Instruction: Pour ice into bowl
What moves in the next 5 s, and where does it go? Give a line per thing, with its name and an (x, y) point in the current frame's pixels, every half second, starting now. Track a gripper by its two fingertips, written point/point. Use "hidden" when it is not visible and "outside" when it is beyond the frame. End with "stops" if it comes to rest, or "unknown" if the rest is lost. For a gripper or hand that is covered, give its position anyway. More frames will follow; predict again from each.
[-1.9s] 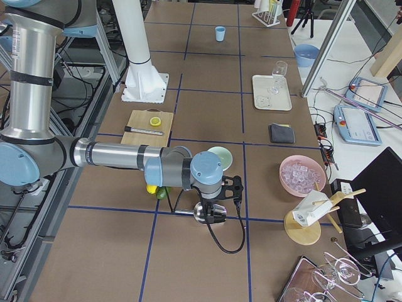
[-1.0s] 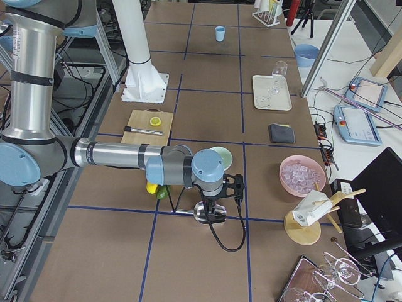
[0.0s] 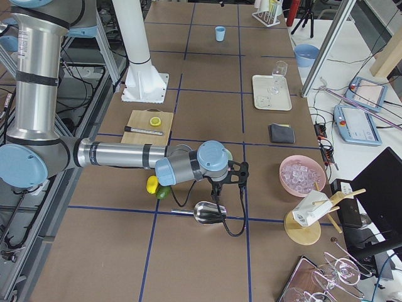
pale green bowl: (219, 159) (219, 159) (219, 160) (219, 160) (219, 160) (223, 147) (229, 125) (235, 103) (231, 88) (228, 74) (222, 68)
robot's left gripper: (226, 2)/(222, 7) (217, 13)/(215, 17) (216, 14)/(215, 19) (217, 14)/(215, 20) (217, 14)/(216, 19) (217, 14)/(216, 20) (214, 17)/(213, 22) (212, 23)/(212, 29) (215, 26)/(215, 32) (218, 30)/(219, 36) (220, 31)/(220, 38)
robot's right gripper: (221, 172)/(218, 193) (223, 163)/(220, 183) (219, 159)/(217, 177) (216, 162)/(214, 178) (216, 167)/(215, 176) (214, 162)/(214, 163) (218, 142)/(218, 143) (230, 110)/(229, 110) (227, 89)/(226, 90) (221, 80)/(221, 80) (218, 75)/(217, 76)

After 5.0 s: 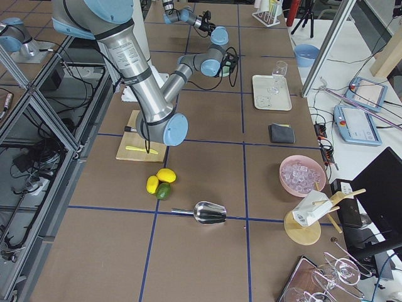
light blue cup: (220, 33) (221, 33) (221, 32) (223, 29) (225, 27) (225, 27) (225, 29) (225, 32) (224, 35) (223, 37) (223, 38)
robot's left gripper: (220, 31)/(220, 38) (220, 32)/(221, 39) (222, 33)/(222, 38) (224, 30)/(224, 35) (226, 27)/(226, 31) (227, 26)/(226, 32) (231, 24)/(229, 31) (230, 28)/(229, 36) (227, 33)/(225, 42) (226, 36)/(224, 46) (227, 33)/(225, 42)
robot's right gripper: (218, 75)/(217, 76) (216, 75)/(216, 76) (216, 72)/(216, 73) (215, 71)/(214, 72) (214, 72)/(214, 73) (214, 71)/(213, 74) (222, 64)/(217, 75) (222, 74)/(218, 86) (221, 78)/(218, 90) stops

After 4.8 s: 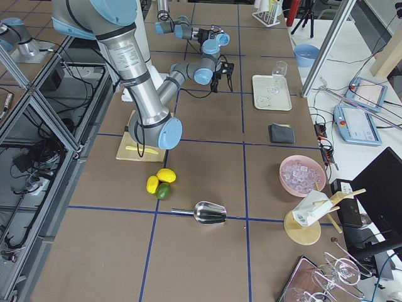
light blue cup: (222, 39) (223, 37) (224, 36) (225, 35) (225, 34) (225, 34) (225, 33) (226, 33) (227, 32) (228, 29) (228, 24)
robot's left gripper: (226, 34)/(224, 44) (227, 32)/(225, 41) (228, 31)/(226, 38) (228, 31)/(226, 37) (228, 30)/(227, 36) (228, 29)/(227, 35) (228, 32)/(225, 38) (227, 34)/(223, 41) (231, 31)/(225, 39) (237, 25)/(231, 33) (236, 19)/(230, 27)
robot's right gripper: (219, 80)/(216, 92) (218, 79)/(214, 92) (218, 79)/(214, 91) (218, 77)/(214, 90) (218, 76)/(215, 89) (219, 76)/(215, 89) (218, 76)/(215, 88) (218, 75)/(214, 88) (215, 72)/(211, 84) (213, 68)/(209, 80) (212, 65)/(208, 77)

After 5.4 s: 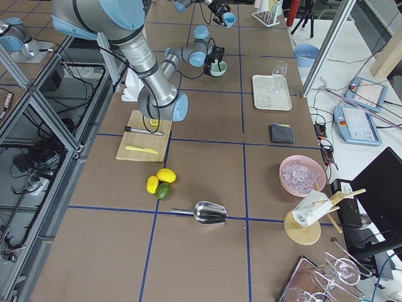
pale green bowl: (217, 68) (217, 68) (218, 67) (221, 64) (223, 64) (224, 68) (224, 71) (224, 74) (224, 74) (223, 76) (221, 80)
light blue cup: (229, 20) (226, 17) (224, 16) (224, 17) (223, 19) (221, 24) (220, 29) (218, 32) stops
robot's left gripper: (232, 19)/(227, 26) (227, 15)/(222, 22) (226, 15)/(222, 22) (226, 16)/(222, 22) (223, 19)/(220, 24) (219, 29)/(217, 33) (219, 31)/(218, 35) (219, 31)/(217, 37) (219, 30)/(217, 36) (219, 25)/(217, 32) (220, 23)/(217, 30)
robot's right gripper: (213, 63)/(210, 75) (216, 66)/(212, 76) (216, 71)/(213, 77) (216, 73)/(216, 74) (221, 68)/(221, 68) (223, 74)/(223, 75) (223, 81)/(223, 81) (223, 82)/(223, 82) (223, 83)/(223, 84) (222, 83)/(222, 83) (220, 88)/(220, 88)

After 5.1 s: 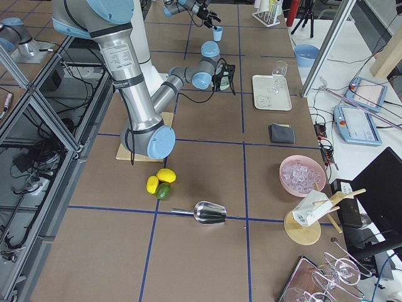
pale green bowl: (220, 81) (218, 96) (216, 120) (214, 139) (212, 156) (211, 164) (210, 165) (210, 166) (209, 167) (209, 167) hidden
robot's left gripper: (221, 22)/(217, 29) (228, 19)/(224, 27) (242, 13)/(237, 22) (248, 4)/(242, 14) outside outside outside outside outside outside outside
robot's right gripper: (219, 90)/(219, 90) (216, 105)/(216, 105) (215, 130)/(215, 131) (211, 152)/(211, 152) (212, 169)/(212, 170) (212, 175)/(212, 176) (212, 166)/(211, 181) (214, 173)/(217, 191) (216, 181)/(220, 202) (212, 182)/(215, 204) (210, 188)/(211, 210)

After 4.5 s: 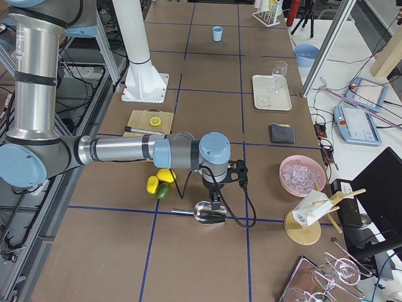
robot's right gripper: (212, 183)/(215, 205) (210, 188)/(211, 210) (209, 189)/(210, 211) (209, 188)/(210, 210) (210, 191)/(210, 214) (213, 192)/(213, 215) (216, 193)/(214, 216) stops

